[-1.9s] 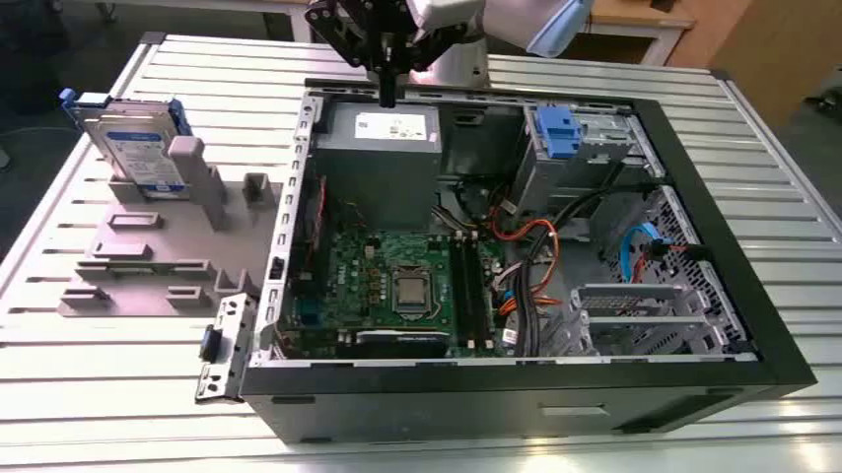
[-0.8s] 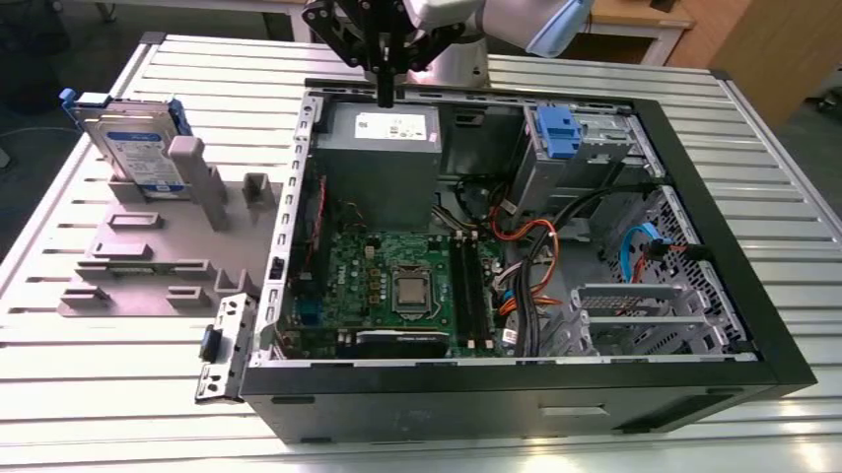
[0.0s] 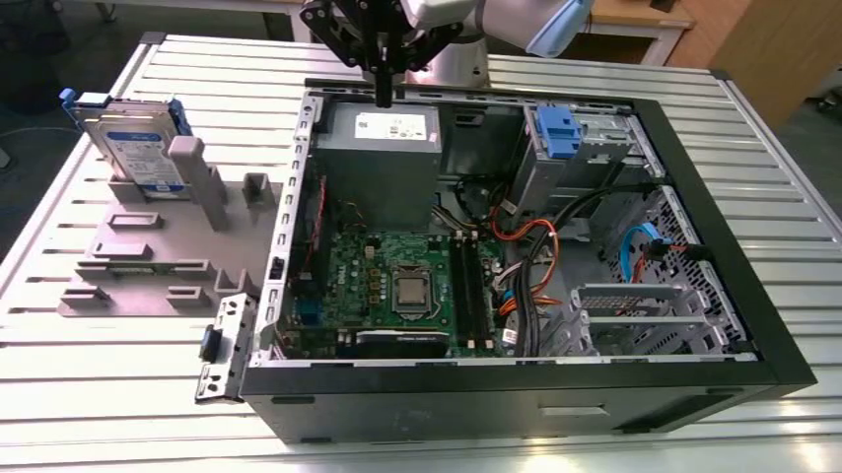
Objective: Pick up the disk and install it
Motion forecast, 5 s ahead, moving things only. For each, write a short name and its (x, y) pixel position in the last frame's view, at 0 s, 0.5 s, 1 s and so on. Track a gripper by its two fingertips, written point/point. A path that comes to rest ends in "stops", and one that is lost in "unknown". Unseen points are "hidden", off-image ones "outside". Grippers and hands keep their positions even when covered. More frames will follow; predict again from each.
gripper: (387, 103)/(387, 103) (386, 103)/(385, 103) (382, 103)/(382, 103) (381, 103)/(380, 103) (378, 103)/(378, 103) (377, 103)/(376, 103) (375, 103)/(375, 103) stops

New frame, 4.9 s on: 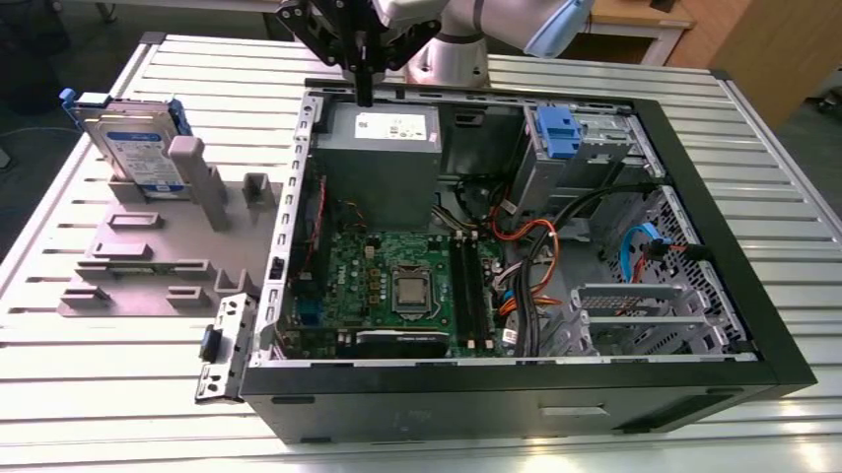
gripper: (369, 103)/(368, 103) (367, 103)/(366, 103) (364, 103)/(364, 103) (362, 103)/(361, 102) (361, 102)/(360, 102) (360, 102)/(359, 102) (358, 102)/(357, 102) (355, 102)/(354, 102) (352, 102)/(352, 102) stops

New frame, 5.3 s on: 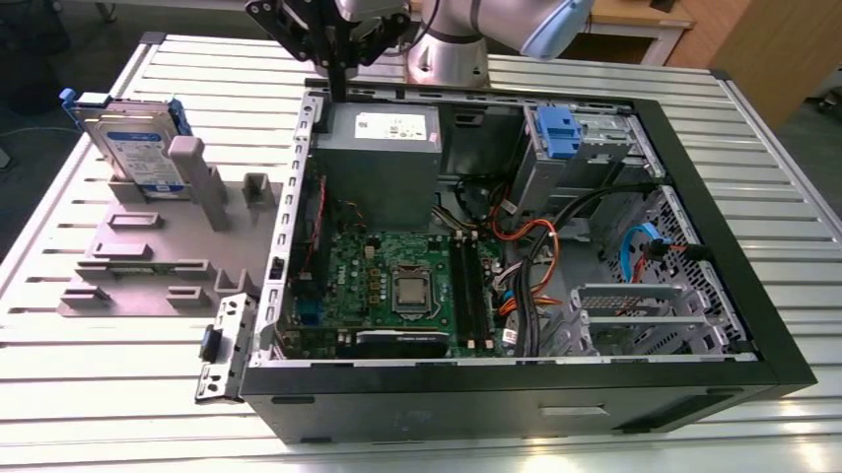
gripper: (344, 99)/(343, 99) (340, 98)/(339, 98) (339, 98)/(338, 98) (338, 98)/(337, 98) (336, 98)/(336, 98) (335, 98)/(334, 98) (332, 98)/(331, 98) (330, 98)/(329, 97) (327, 97)/(327, 97) stops

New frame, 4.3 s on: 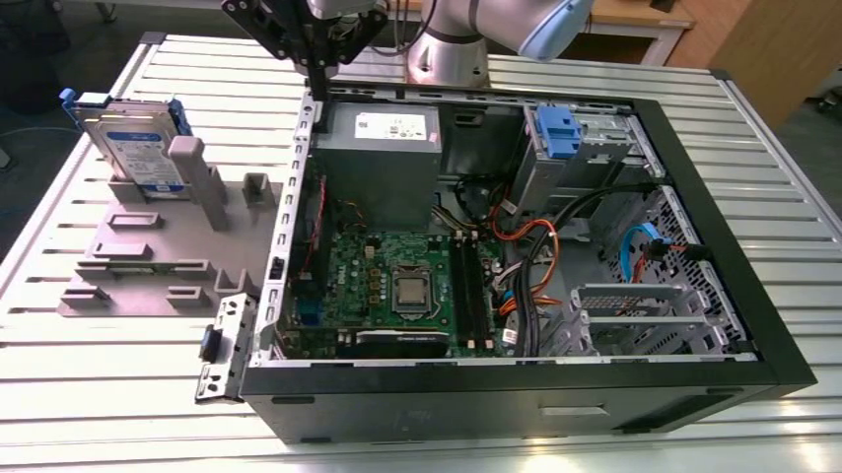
gripper: (326, 97)/(325, 97) (322, 97)/(321, 97) (320, 97)/(320, 97) (318, 97)/(318, 97) (315, 97)/(315, 97) (311, 95)/(310, 95) (305, 94)/(304, 94) (298, 93)/(297, 93) (293, 93)/(292, 92) (289, 92)/(288, 92) (284, 92)/(284, 92)

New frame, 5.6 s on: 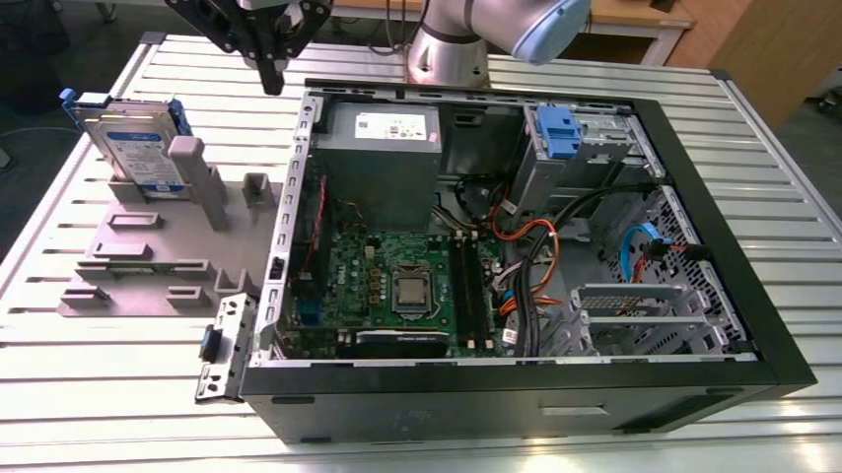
gripper: (279, 91)/(278, 91) (274, 91)/(273, 91) (270, 90)/(269, 90) (268, 90)/(267, 90) (267, 90)/(266, 90) (265, 89)/(264, 89) (261, 89)/(261, 89) (258, 88)/(257, 88) (254, 88)/(253, 88) (250, 87)/(250, 87) (247, 87)/(246, 87)

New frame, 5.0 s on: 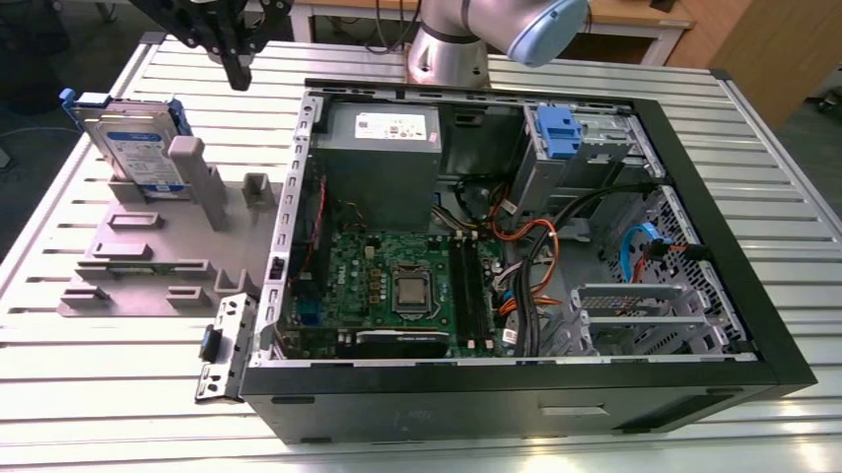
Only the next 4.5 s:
gripper: (247, 87)/(246, 87) (246, 87)/(246, 87) (245, 87)/(245, 87) (237, 85)/(236, 85) (229, 84)/(229, 84) (224, 84)/(223, 84) (222, 84)/(222, 83) (219, 83)/(218, 83) stops

